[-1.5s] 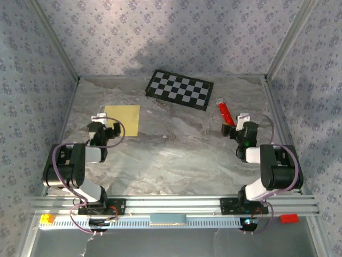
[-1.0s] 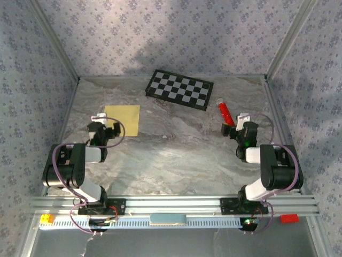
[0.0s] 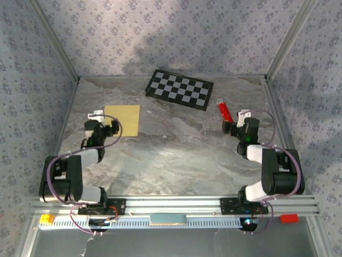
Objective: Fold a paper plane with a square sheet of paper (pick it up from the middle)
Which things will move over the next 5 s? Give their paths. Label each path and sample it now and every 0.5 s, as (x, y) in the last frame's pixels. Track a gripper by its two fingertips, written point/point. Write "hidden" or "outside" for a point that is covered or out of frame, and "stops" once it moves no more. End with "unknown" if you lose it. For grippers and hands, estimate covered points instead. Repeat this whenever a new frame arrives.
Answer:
yellow square paper: (121, 120) (121, 121) (122, 122) (132, 135) (145, 151) (145, 151) (147, 151) (151, 153) stops
robot's left gripper: (95, 122)/(113, 120) (103, 114)/(119, 108) (120, 124)/(135, 118) (132, 140)/(147, 135) (139, 153)/(157, 147) (132, 149)/(150, 146) (136, 154)/(153, 151) (144, 152)/(161, 147) (143, 146)/(159, 147) (143, 150)/(160, 151) (143, 152)/(160, 153)
robot's right gripper: (227, 121)/(245, 121) (219, 111)/(233, 117) (203, 118)/(215, 123) (200, 117)/(214, 123) (195, 127)/(209, 133) (184, 128)/(198, 134) (183, 127)/(197, 134) (184, 125)/(198, 132) (185, 129)/(199, 136) (184, 135)/(199, 142) (185, 135)/(199, 142)

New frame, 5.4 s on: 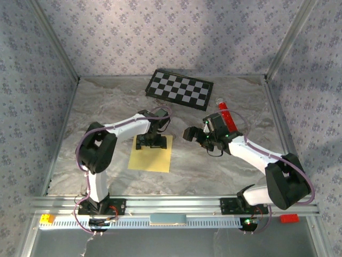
yellow square paper: (151, 153) (151, 153) (151, 153) (152, 153) (153, 153) (162, 147) (182, 138) (184, 146) (181, 146) stops
robot's left gripper: (143, 149)/(160, 149) (143, 152)/(160, 152) (144, 153)/(160, 152) (144, 153)/(160, 152) (147, 153)/(160, 152) (156, 149)/(162, 149) (181, 136)/(186, 134) (178, 147)/(183, 144) (170, 146)/(179, 143) (165, 146)/(175, 144) (165, 146)/(174, 144)
robot's right gripper: (185, 136)/(199, 143) (185, 137)/(200, 144) (185, 138)/(200, 145) (186, 138)/(200, 145) (186, 138)/(200, 145) (190, 134)/(205, 142) (206, 126)/(219, 136) (199, 129)/(211, 138) (193, 132)/(205, 141) (190, 135)/(201, 142) (189, 137)/(198, 143)

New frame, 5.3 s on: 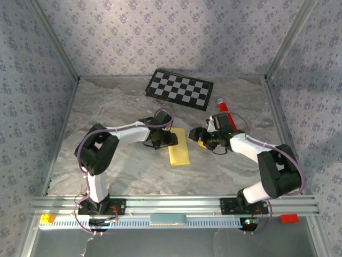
robot's right gripper: (189, 137)/(198, 143) (189, 137)/(199, 143) (189, 138)/(200, 144) (190, 138)/(200, 144) (190, 138)/(200, 145) (190, 138)/(200, 145) (189, 141)/(196, 145) (188, 141)/(196, 145) (189, 142)/(195, 145) (185, 144)/(185, 144) (182, 144)/(182, 144)

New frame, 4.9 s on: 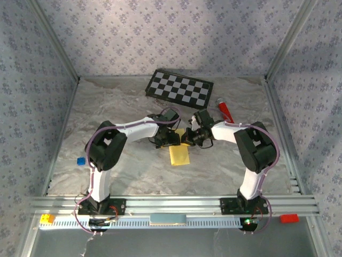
robot's left gripper: (165, 147)/(176, 145) (165, 146)/(177, 144) (173, 133)/(174, 132) (177, 139)/(177, 139) (172, 147)/(172, 147) (172, 146)/(172, 146) (172, 151)/(172, 151) (173, 151)/(173, 151) (173, 154)/(173, 154) (174, 153)/(175, 152) (174, 160)/(174, 160)

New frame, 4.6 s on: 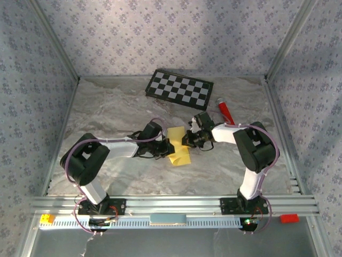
robot's left gripper: (175, 153)/(175, 153) (173, 160)/(174, 160) (175, 158)/(176, 158) (173, 164)/(174, 163) (171, 169)/(172, 169) (171, 141)/(172, 141) (169, 142)/(170, 142) (170, 139)/(171, 139) (170, 137)/(171, 137) (172, 130)/(173, 130) (169, 132)/(170, 131)

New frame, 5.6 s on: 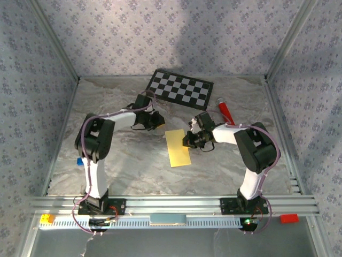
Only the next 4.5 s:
robot's left gripper: (163, 125)/(165, 124) (172, 133)/(174, 133) (165, 131)/(167, 130) (172, 130)/(174, 129) (175, 156)/(177, 156) (176, 165)/(178, 165) (170, 164)/(172, 163) (159, 146)/(161, 145) (169, 135)/(171, 134) (169, 137)/(170, 136)
robot's right gripper: (184, 146)/(184, 146) (184, 146)/(184, 146) (184, 146)/(184, 146) (184, 146)/(184, 146) (184, 146)/(184, 146) (184, 146)/(185, 146) (184, 146)/(184, 146) (180, 148)/(180, 148) (189, 149)/(192, 150) (187, 158)/(191, 160)

